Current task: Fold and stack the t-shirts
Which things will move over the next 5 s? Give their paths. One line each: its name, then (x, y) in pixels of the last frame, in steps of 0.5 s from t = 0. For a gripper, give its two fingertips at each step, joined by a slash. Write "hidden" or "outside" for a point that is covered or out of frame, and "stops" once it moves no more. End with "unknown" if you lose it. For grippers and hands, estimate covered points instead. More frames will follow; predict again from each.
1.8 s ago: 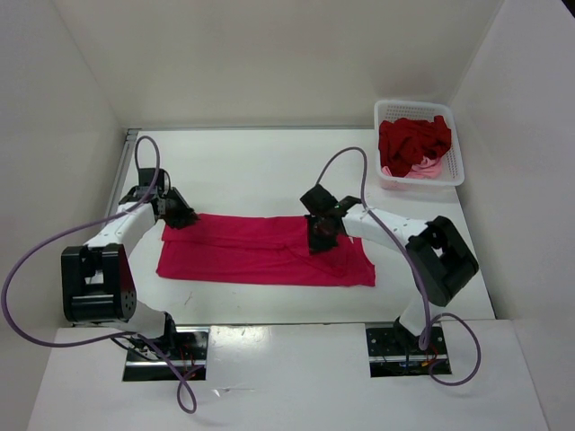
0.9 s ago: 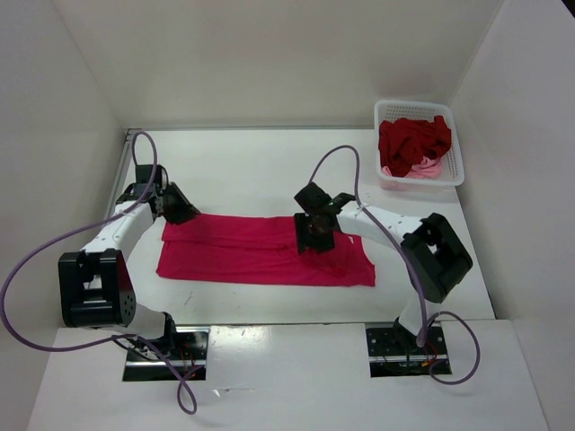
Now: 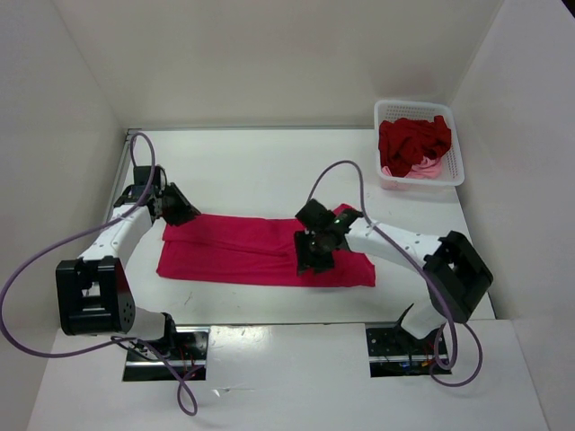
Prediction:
robot's left gripper: (195, 216)/(199, 213) (207, 218)/(211, 214) (208, 221)/(212, 218) (196, 219)/(199, 215) (190, 217)/(194, 211) (187, 218)/(193, 211) (193, 235)/(197, 229) stops
robot's right gripper: (300, 273)/(313, 272) (338, 212)/(349, 216) (339, 211)/(345, 214) (350, 210)/(350, 210) (352, 207)/(361, 213) (340, 229)/(340, 229) (321, 237)/(321, 237) (315, 244)/(315, 244) (294, 277)/(294, 277) (304, 239)/(312, 239) (309, 243)/(318, 242)

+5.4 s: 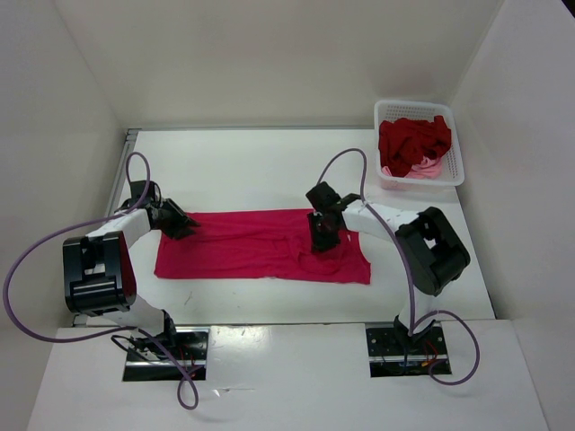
robot's left gripper: (195, 231)/(199, 225) (195, 230)/(199, 225) (196, 220)/(200, 215) (209, 221)/(214, 216) (210, 223)/(214, 218) (210, 222)/(214, 217) (212, 223)/(217, 217) (224, 229)/(229, 224) (217, 225)/(222, 219) (209, 225)/(214, 217) (225, 200)/(227, 198)
robot's right gripper: (313, 251)/(317, 251) (313, 257)/(313, 257) (309, 267)/(315, 267) (299, 258)/(305, 258) (293, 254)/(301, 255) (286, 255)/(286, 255) (289, 246)/(292, 246) (345, 212)/(355, 218) (351, 216)/(351, 216) (354, 208)/(365, 216) (328, 237)/(328, 237)

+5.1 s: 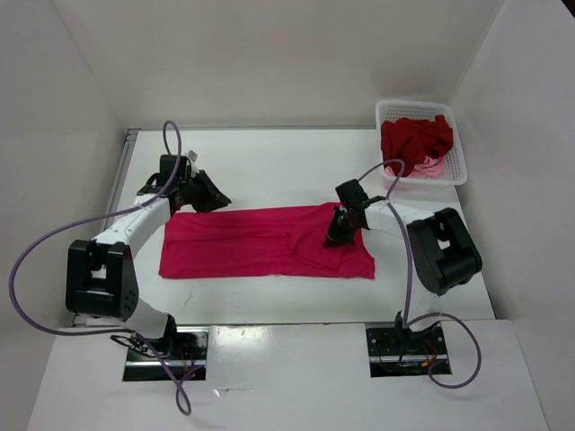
bright crimson t-shirt: (270, 241) (243, 210) (234, 196) (234, 196) (254, 203) (268, 208) (270, 209) (271, 209) (275, 205) (276, 195) (277, 191)
robot's left gripper: (227, 203)/(229, 201) (223, 214)/(227, 211) (206, 216)/(212, 212) (187, 215)/(193, 211) (193, 221)/(200, 216) (226, 251)/(238, 246) (221, 281)/(233, 273) (234, 285)/(234, 285) (234, 259)/(234, 259) (238, 202)/(238, 202) (235, 185)/(242, 180)
robot's right gripper: (325, 244)/(325, 244) (280, 166)/(280, 166) (258, 193)/(258, 193) (218, 247)/(229, 249) (251, 250)/(251, 250) (301, 262)/(316, 265) (301, 277)/(311, 281) (301, 284)/(301, 284) (309, 271)/(309, 271) (308, 210)/(308, 210) (307, 190)/(316, 194)

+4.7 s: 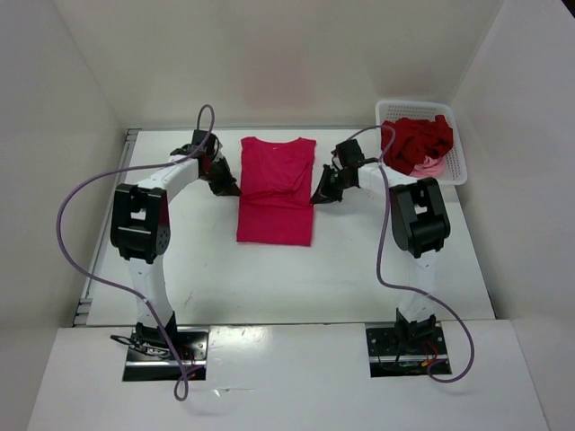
bright crimson t-shirt: (277, 191) (278, 190) (278, 190) (278, 190) (278, 191) (279, 204) (281, 226) (280, 216) (280, 215) (275, 206) (169, 175)
robot's left gripper: (240, 194)/(241, 194) (238, 199)/(243, 196) (247, 236)/(256, 231) (235, 233)/(247, 227) (242, 239)/(246, 237) (241, 251)/(241, 251) (236, 229)/(236, 229) (248, 189)/(250, 187) (233, 212)/(251, 202) (251, 203)/(251, 203) (149, 195)/(161, 173)
robot's right gripper: (311, 202)/(311, 202) (315, 196)/(316, 196) (288, 209)/(288, 209) (299, 216)/(311, 220) (311, 239)/(317, 242) (316, 253)/(316, 253) (316, 238)/(316, 238) (319, 196)/(320, 197) (320, 185)/(332, 192) (318, 211)/(331, 217) (316, 213)/(329, 220)

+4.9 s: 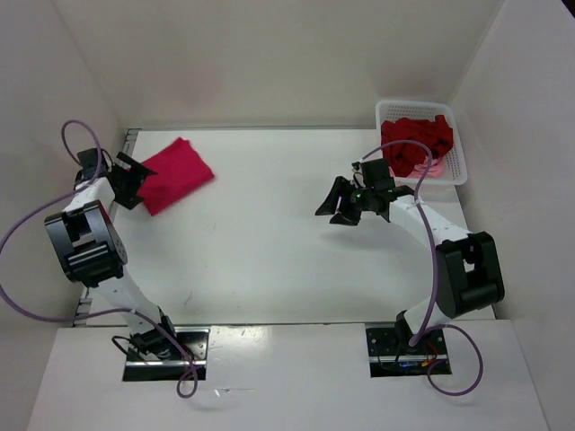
bright crimson t-shirt: (173, 176) (153, 172) (143, 171) stops
dark red t-shirt: (414, 142) (414, 142) (414, 142) (412, 143) (410, 128) (331, 182) (251, 245) (251, 245) (251, 242) (252, 234) (252, 132)
robot's left gripper: (147, 196)/(158, 173) (171, 197)/(181, 183) (252, 232)/(267, 226) (260, 238)/(276, 232) (256, 211)/(270, 204) (209, 192)/(220, 178) (185, 200)/(198, 186) (194, 247)/(212, 235) (205, 241)/(209, 239) (210, 224)/(210, 224) (195, 128)/(195, 128)
robot's right gripper: (316, 213)/(329, 220) (341, 178)/(341, 178) (398, 138)/(413, 152) (394, 145)/(394, 145) (414, 88)/(414, 88) (316, 89)/(316, 89) (319, 155)/(331, 166) (285, 231)/(296, 233) (308, 193)/(322, 197) (310, 192)/(310, 192) (330, 100)/(330, 100)

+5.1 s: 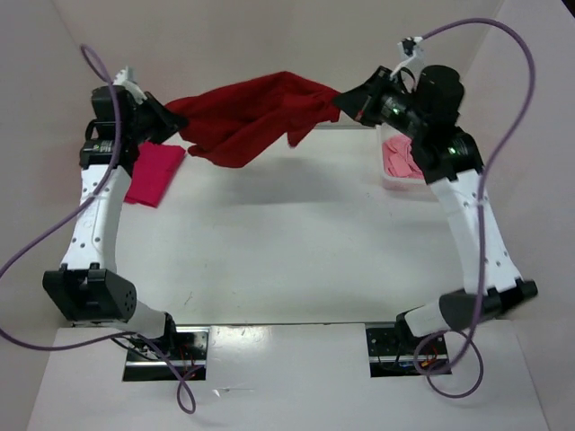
dark red t-shirt: (252, 116) (233, 206) (236, 238) (240, 234) (244, 230) (245, 231) (257, 223) (267, 225) (271, 223) (258, 218) (255, 218)
robot's left gripper: (187, 121)/(187, 121) (188, 155)/(195, 150) (188, 215)/(207, 201) (211, 227)/(211, 227) (224, 172)/(235, 167) (211, 227)/(222, 222) (227, 196)/(228, 196) (201, 203)/(217, 197) (218, 240)/(229, 235) (214, 212)/(219, 209) (203, 208)/(210, 204)
robot's right gripper: (333, 99)/(333, 99) (347, 229)/(347, 229) (344, 229)/(357, 238) (334, 228)/(347, 236) (324, 223)/(330, 227) (326, 223)/(326, 223) (352, 199)/(353, 200) (346, 211)/(356, 215) (343, 214)/(360, 219) (326, 213)/(326, 213) (333, 219)/(333, 219)

